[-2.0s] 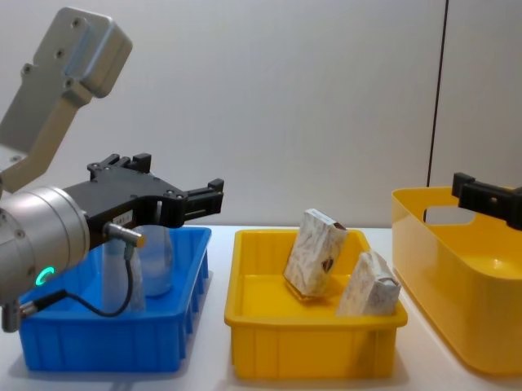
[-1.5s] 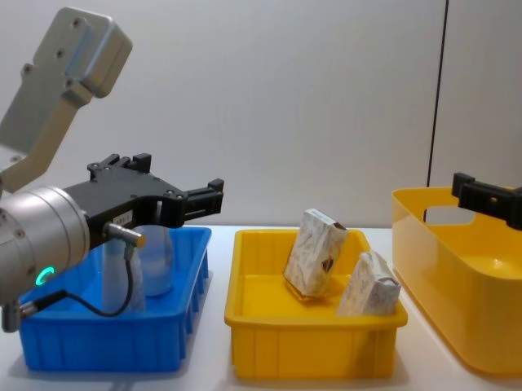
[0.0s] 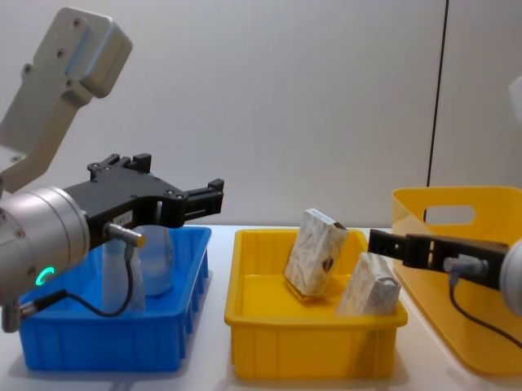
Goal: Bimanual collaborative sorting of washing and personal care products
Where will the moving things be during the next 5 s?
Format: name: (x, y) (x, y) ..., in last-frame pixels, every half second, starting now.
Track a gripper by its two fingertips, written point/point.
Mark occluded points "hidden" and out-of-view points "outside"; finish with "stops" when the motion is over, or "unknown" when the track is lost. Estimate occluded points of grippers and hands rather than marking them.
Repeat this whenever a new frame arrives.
white patterned paper packet: (365, 296) (365, 296) (365, 296) (365, 296) (360, 296) (353, 296) (347, 273) (351, 241) (393, 178) (457, 133) (520, 163)
right gripper: (374, 242)/(436, 241) (350, 254)/(404, 253) (336, 264)/(387, 262) (330, 272)/(379, 269) (333, 274)/(363, 270) (341, 275)/(356, 270) (343, 240)/(359, 237) (354, 200)/(370, 196) (397, 139)/(411, 131) (457, 98)/(471, 85) outside

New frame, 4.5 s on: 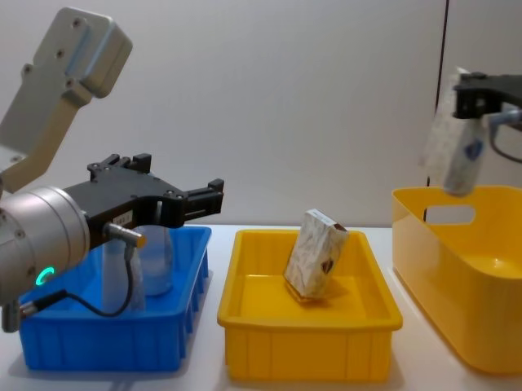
white patterned paper packet: (457, 133) (520, 163) hidden hidden hidden hidden hidden hidden hidden hidden hidden
blue and white cleanser tube: (122, 261) (122, 261) (122, 261) (122, 261) (122, 261) (122, 261) (122, 261) (122, 261) (120, 261) (111, 261) (111, 245)
left gripper: (144, 165)/(217, 191) (144, 165)/(217, 191) (144, 165)/(217, 191) (144, 165)/(217, 191) (137, 165)/(211, 192) (108, 172)/(183, 199) (79, 191)/(153, 214) (76, 213)/(144, 233) (87, 230)/(140, 244) (104, 242)/(128, 249) (112, 224)/(128, 229)
right gripper: (457, 98)/(471, 85) outside outside outside (456, 112)/(515, 100) (424, 96)/(498, 83) (414, 89)/(487, 78) (409, 87)/(483, 76) stops

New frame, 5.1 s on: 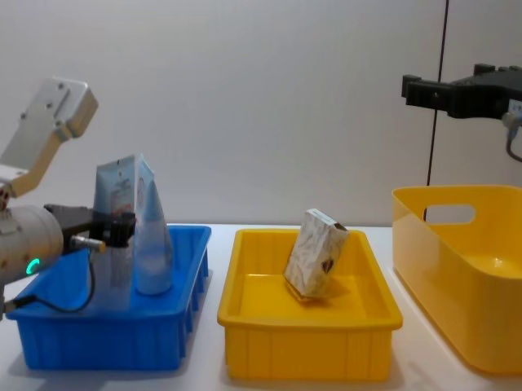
blue and white cleanser tube: (112, 240) (117, 185) (155, 137) (229, 101) (287, 77) (313, 73) (328, 69) (334, 66) (336, 65) stops
left gripper: (113, 219)/(129, 224) (117, 168)/(133, 172) (157, 121)/(173, 125) (233, 86)/(248, 90) (294, 63)/(307, 67) (321, 59)/(334, 63) (335, 54)/(348, 58) (342, 50)/(355, 54) (344, 49)/(357, 53) (344, 49)/(357, 53) (331, 45)/(370, 56)
right gripper: (409, 86)/(482, 75) (409, 86)/(482, 75) (409, 86)/(482, 75) (405, 88)/(477, 77) (390, 97)/(460, 84) (362, 120)/(427, 106) (344, 137)/(404, 121) (326, 142)/(383, 125) (304, 149)/(355, 130) (298, 145)/(333, 132) (297, 142)/(328, 130)

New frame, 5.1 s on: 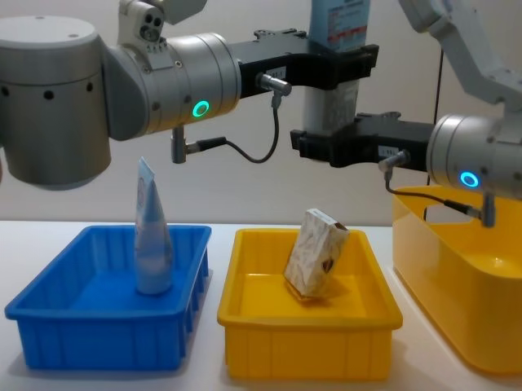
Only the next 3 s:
blue and white cleanser tube: (335, 61) (369, 55) (428, 59) (475, 70) (491, 86) (492, 137) (492, 190)
left gripper: (328, 44)/(373, 56) (310, 38)/(379, 59) stops
right gripper: (297, 141)/(328, 129) (325, 133)/(357, 124) (379, 134)/(407, 129) (427, 142)/(451, 139) (448, 154)/(471, 151) (455, 171)/(484, 165) (459, 182)/(499, 171)

